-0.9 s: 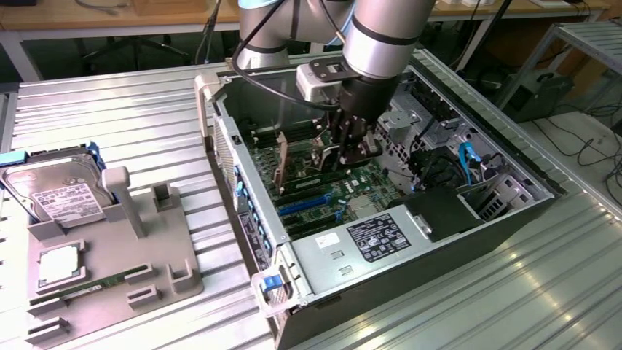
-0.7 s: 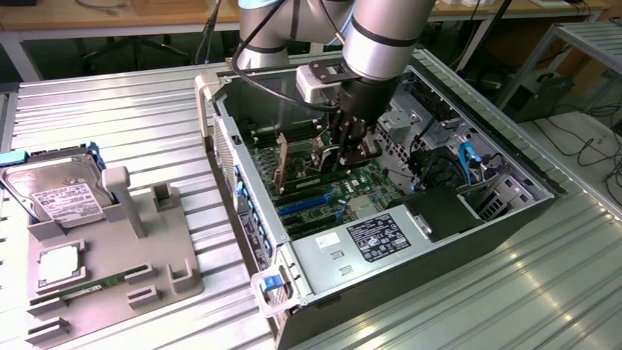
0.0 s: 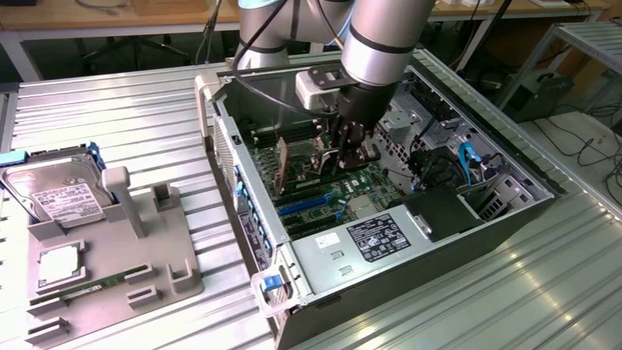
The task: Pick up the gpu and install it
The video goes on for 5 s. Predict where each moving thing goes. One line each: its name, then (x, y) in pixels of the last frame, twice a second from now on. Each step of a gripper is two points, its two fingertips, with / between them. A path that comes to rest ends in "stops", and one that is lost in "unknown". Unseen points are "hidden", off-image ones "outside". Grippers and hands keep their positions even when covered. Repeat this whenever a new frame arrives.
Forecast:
green graphics card with metal bracket: (311, 163) (311, 164) (311, 165) (310, 167) (309, 168) (307, 170) (305, 174) (303, 177) (301, 181) (299, 185) (297, 187)
gripper: (334, 163)/(338, 171) (333, 163)/(338, 172) (333, 164)/(338, 172) (333, 165)/(337, 173) (331, 168)/(336, 176) (331, 168)/(336, 177) (328, 171)/(333, 179) (324, 175)/(329, 184) (322, 180)/(327, 188) (322, 183)/(326, 191) (319, 185)/(324, 193)

